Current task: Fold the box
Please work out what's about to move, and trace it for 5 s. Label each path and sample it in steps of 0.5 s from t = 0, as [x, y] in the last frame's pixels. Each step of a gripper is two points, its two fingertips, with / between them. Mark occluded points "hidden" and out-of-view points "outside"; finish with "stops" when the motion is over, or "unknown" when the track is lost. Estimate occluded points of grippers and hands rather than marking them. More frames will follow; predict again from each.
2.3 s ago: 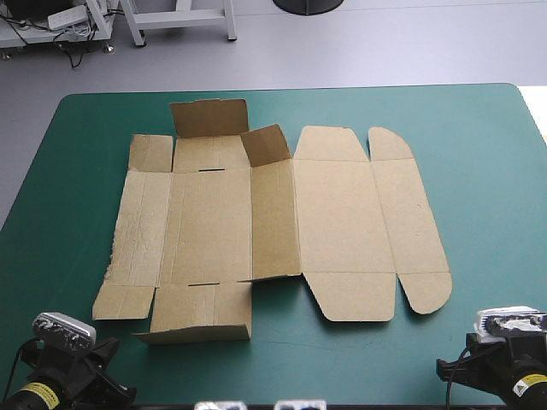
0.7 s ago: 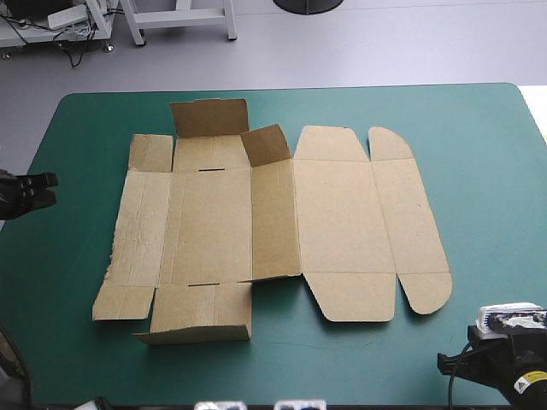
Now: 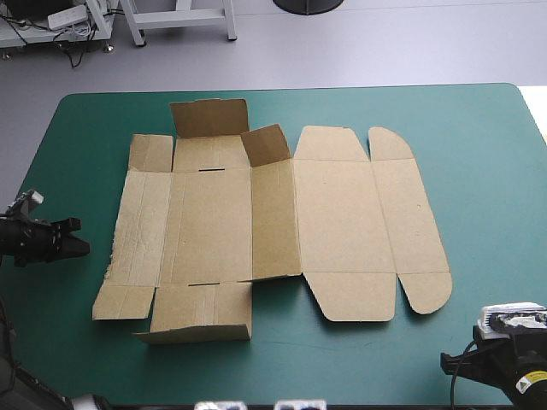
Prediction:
brown cardboard box: [272, 224] [272, 224] [273, 224] [279, 226] [283, 240] [287, 254] [300, 265] [314, 276] [318, 284] stops
left gripper: [89, 245]/[89, 250] [107, 249]/[92, 261] [141, 244]/[130, 255] [168, 235]/[164, 239] [190, 192]/[186, 196] [212, 149]/[209, 154] [245, 143]/[241, 147] [277, 160]/[272, 163] [281, 173]/[276, 175] [279, 174]/[274, 177] [277, 175]/[272, 178]
right gripper: [485, 329]/[491, 328] [485, 329]/[491, 328] [486, 329]/[491, 328] [486, 329]/[491, 328] [486, 329]/[491, 328] [486, 329]/[491, 328] [490, 312]/[495, 311] [494, 270]/[498, 269] [484, 194]/[486, 192] [464, 169]/[466, 166] [445, 145]/[447, 142]

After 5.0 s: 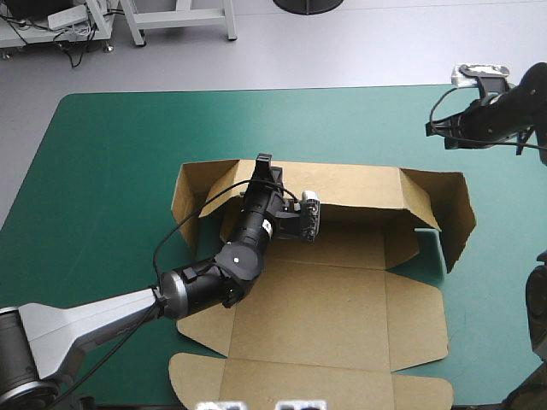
brown cardboard box: [315, 284] [313, 284] [307, 284] [301, 283] [296, 282] [295, 282] [295, 282] [297, 281] [308, 281] [311, 281] [317, 283]
left gripper: [277, 175]/[272, 178] [276, 174]/[271, 177] [275, 174]/[270, 176] [273, 171]/[268, 174] [272, 168]/[268, 172] [272, 168]/[268, 172] [272, 168]/[268, 172] [270, 166]/[266, 169] [269, 164]/[265, 168] [270, 163]/[266, 167] [292, 169]/[281, 178]
right gripper: [445, 144]/[447, 141] [441, 167]/[442, 163] [430, 183]/[432, 180] [422, 207]/[423, 203] [414, 232]/[415, 228] [405, 251]/[406, 247] [396, 256]/[397, 252] [376, 244]/[377, 240] [382, 218]/[385, 214] [385, 210]/[397, 204] [387, 210]/[398, 205]

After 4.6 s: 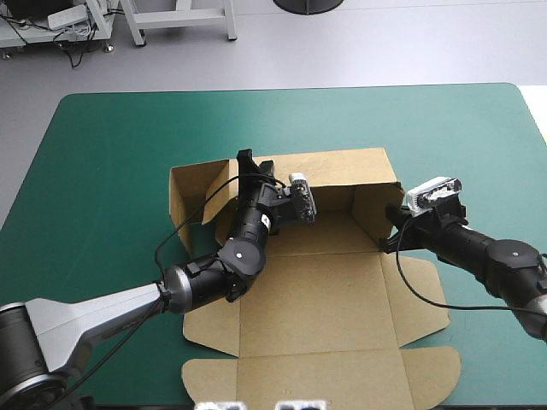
brown cardboard box: [311, 281] [318, 284] [325, 286] [327, 285] [321, 279] [312, 269] [299, 252] [302, 245] stops
left gripper: [270, 163]/[266, 167] [296, 170]/[284, 181] [322, 177]/[302, 195] [299, 169]/[279, 188] [199, 138]/[192, 148] [122, 121]/[124, 124] [134, 149]/[136, 153] [143, 160]/[145, 164] [145, 164]/[146, 168] [146, 166]/[147, 170] [147, 168]/[148, 173]
right gripper: [385, 209]/[398, 203] [387, 211]/[398, 206] [388, 212]/[397, 208] [387, 208]/[395, 204] [382, 195]/[390, 192] [376, 178]/[383, 176] [361, 164]/[369, 163] [354, 152]/[365, 151] [367, 126]/[385, 126] [363, 156]/[382, 156] [353, 167]/[364, 167]

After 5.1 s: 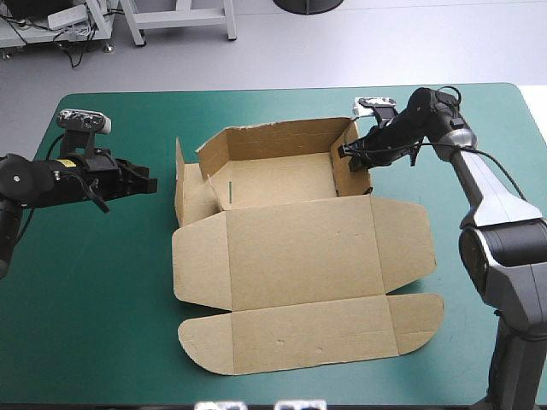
brown cardboard box: [301, 244] [302, 219] [355, 156] [349, 160] [343, 170] [338, 187] [334, 190] [323, 189] [314, 194] [300, 219] [289, 256]
left gripper: [147, 168]/[148, 173] [142, 145]/[143, 150] [108, 80]/[112, 85] [131, 105]/[133, 109] [160, 122]/[161, 126] [197, 128]/[198, 132] [213, 129]/[214, 133] [217, 133]/[217, 138] [213, 136]/[213, 141] [208, 142]/[205, 147] [211, 167]/[205, 170]
right gripper: [351, 167]/[359, 167] [351, 131]/[357, 129] [430, 53]/[437, 52] [449, 51]/[457, 50] [452, 64]/[460, 63] [434, 96]/[441, 95] [407, 103]/[414, 102] [383, 104]/[391, 102] [365, 104]/[373, 103] [358, 129]/[366, 128] [353, 170]/[361, 169]

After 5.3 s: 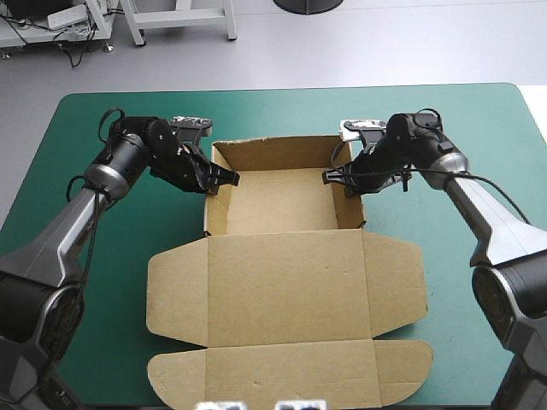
brown cardboard box: [286, 278] [285, 278] [289, 279] [298, 282] [302, 278] [302, 278] [302, 278] [304, 278] [405, 254] [466, 241] [470, 241]
left gripper: [216, 189]/[210, 191] [219, 192]/[213, 194] [228, 200]/[213, 202] [243, 213]/[209, 216] [239, 169]/[208, 172] [160, 141]/[162, 148] [109, 194]/[126, 202] [99, 361]/[106, 368] [104, 361]/[110, 367] [107, 360]/[112, 366] [108, 358]/[113, 363]
right gripper: [347, 195]/[355, 194] [344, 197]/[352, 196] [342, 198]/[351, 197] [340, 199]/[354, 197] [342, 175]/[356, 173] [347, 165]/[361, 164] [347, 164]/[363, 163] [342, 175]/[363, 172] [472, 177]/[480, 177] [545, 176]/[545, 179] [545, 174]/[545, 178]

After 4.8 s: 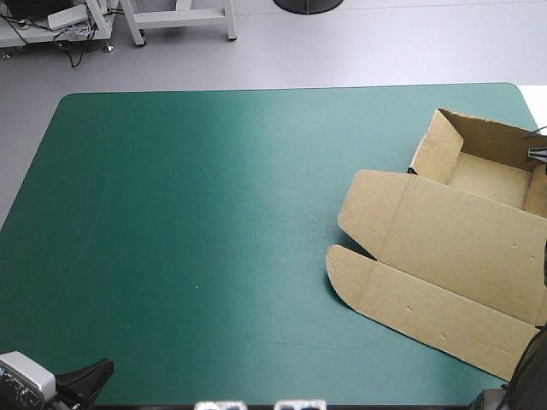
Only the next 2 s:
left gripper: [108, 360]/[113, 366] [109, 355]/[114, 361] [118, 351]/[124, 356] [122, 347]/[127, 351] [124, 349]/[129, 353]
right gripper: [545, 174]/[545, 178] outside outside [496, 283]/[509, 284] [485, 305]/[498, 305]

